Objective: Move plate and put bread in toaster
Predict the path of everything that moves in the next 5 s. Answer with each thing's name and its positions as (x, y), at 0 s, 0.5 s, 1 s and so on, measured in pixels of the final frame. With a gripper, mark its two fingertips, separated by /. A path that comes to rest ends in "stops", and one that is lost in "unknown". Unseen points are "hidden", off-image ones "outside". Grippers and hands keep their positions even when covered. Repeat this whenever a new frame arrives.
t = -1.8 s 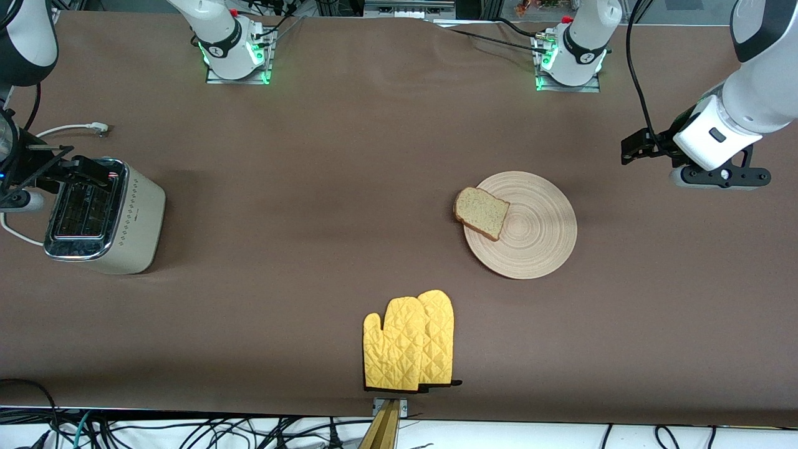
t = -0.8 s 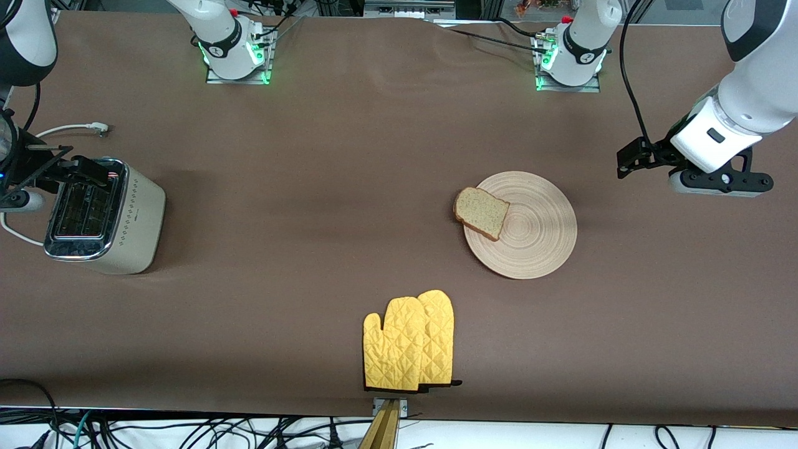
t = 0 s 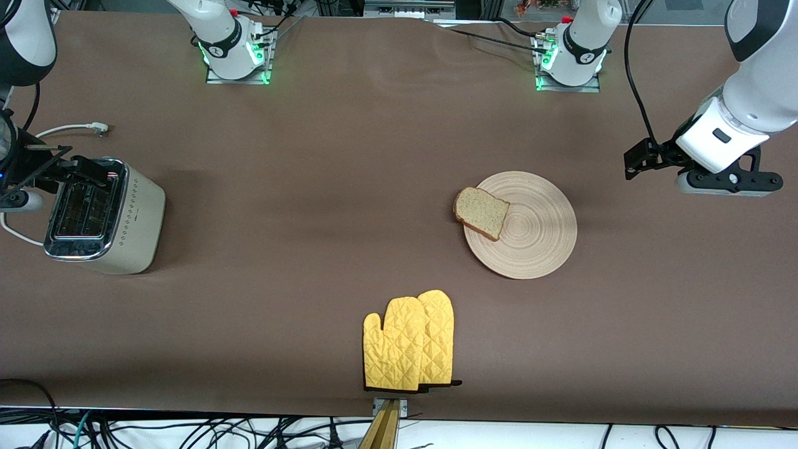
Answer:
robot's left gripper: (629, 175)/(677, 177) (629, 174)/(677, 177) (629, 174)/(677, 177) (629, 174)/(677, 177) (629, 174)/(677, 177) (637, 186)/(682, 186) (639, 215)/(665, 210) (633, 222)/(647, 223) (611, 222)/(613, 227) (580, 217)/(580, 226) (565, 215)/(566, 224)
robot's right gripper: (58, 189)/(107, 188) (58, 189)/(107, 188) (58, 189)/(107, 188) (57, 190)/(105, 189) (52, 191)/(101, 190) (53, 193)/(102, 192) (63, 197)/(111, 196) (65, 198)/(113, 197) stops

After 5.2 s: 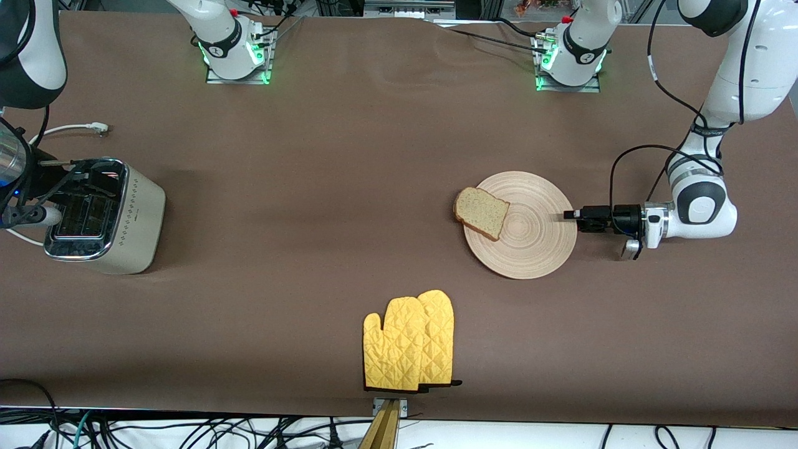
round wooden plate: (520, 224) (520, 224) (522, 227) (506, 241) (461, 246) (415, 245) (404, 234) (400, 231) stops
slice of bread: (481, 212) (481, 212) (485, 215) (465, 232) (421, 244) (377, 251) (366, 239) (365, 235) stops
robot's left gripper: (564, 215)/(565, 224) (562, 220)/(563, 222) (564, 223)/(565, 224) (558, 233)/(558, 234) (495, 239)/(495, 239) (451, 223)/(451, 223) (443, 215)/(444, 216) (437, 211)/(441, 214) (450, 215)/(461, 221) (478, 217)/(492, 223) (544, 210)/(564, 220)
robot's right gripper: (69, 201)/(116, 198) (73, 203)/(120, 200) (78, 206)/(124, 203) (81, 207)/(126, 204) (85, 209)/(130, 205) (109, 213)/(149, 209) (125, 215)/(162, 212) (145, 222)/(178, 219) (203, 233)/(224, 233) (257, 242)/(274, 242) (295, 249)/(312, 247)

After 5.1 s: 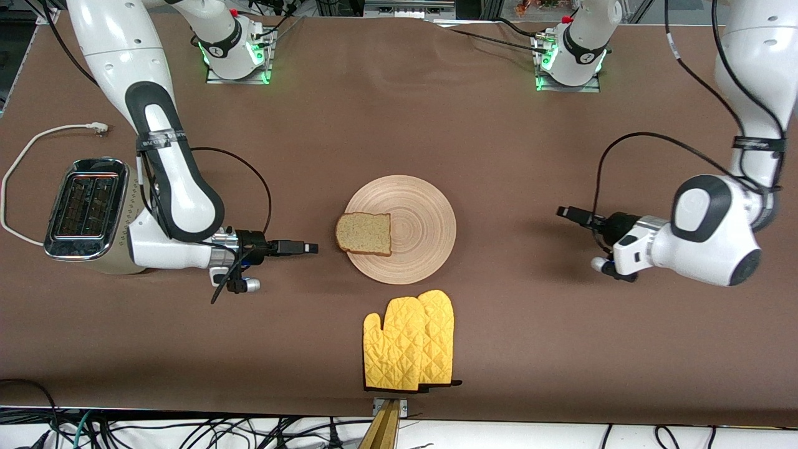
slice of bread: (364, 233) (364, 233) (364, 233) (364, 233) (364, 233) (364, 233) (365, 233) (367, 233) (354, 233) (306, 229) (214, 213)
robot's left gripper: (557, 210)/(579, 220) (595, 218)/(627, 225) (639, 221)/(681, 221) (641, 203)/(687, 200) (632, 183)/(677, 180) (649, 181)/(696, 179) stops
robot's right gripper: (300, 249)/(316, 248) (316, 250)/(332, 248) (327, 248)/(343, 246) (335, 244)/(352, 240) (337, 239)/(353, 236) (339, 240)/(352, 237) (342, 240)/(350, 238) (345, 239)/(347, 239) (338, 238)/(339, 238) (297, 235)/(298, 234) (186, 224)/(188, 223)

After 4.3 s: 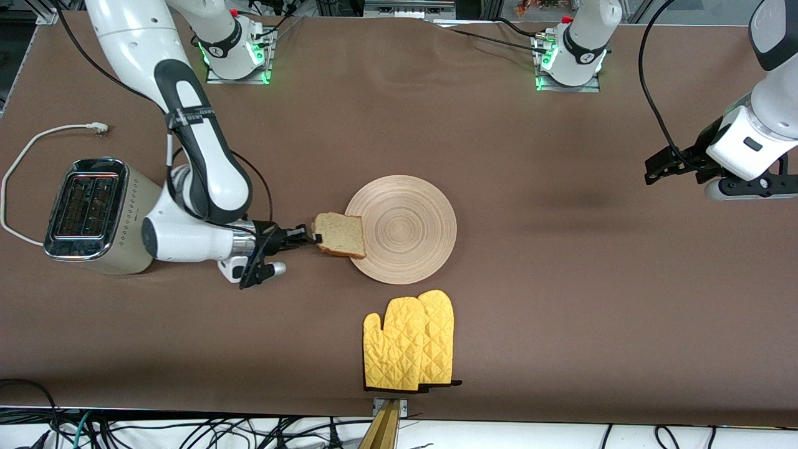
slice of bread: (338, 234) (246, 218) (154, 203) (67, 184) (42, 184) (46, 194) (57, 203) (67, 209) stops
robot's right gripper: (319, 239)/(320, 238) (228, 227)/(229, 227) (119, 212)/(122, 212) (38, 185)/(41, 185) (6, 184)/(9, 184) (15, 196)/(18, 196) (32, 208)/(35, 208) (55, 218)/(58, 218) (53, 221)/(72, 222) (32, 232)/(74, 233) (71, 246)/(113, 242)

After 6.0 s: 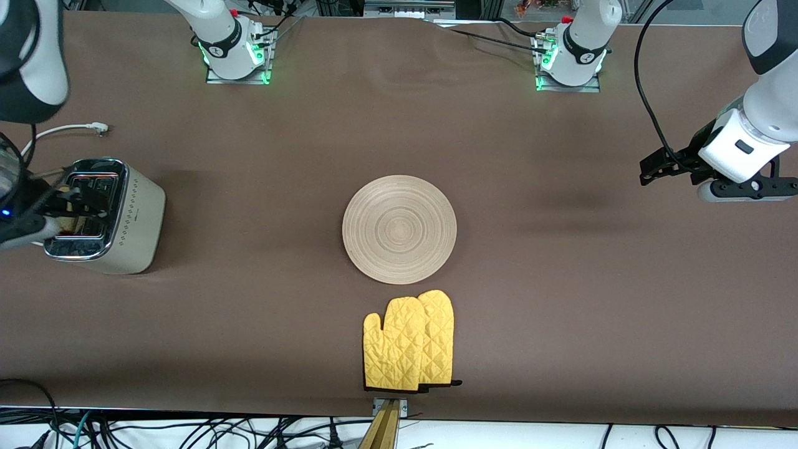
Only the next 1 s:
robot's right gripper: (53, 236)/(105, 221) (44, 200)/(95, 196) (42, 196)/(91, 194)

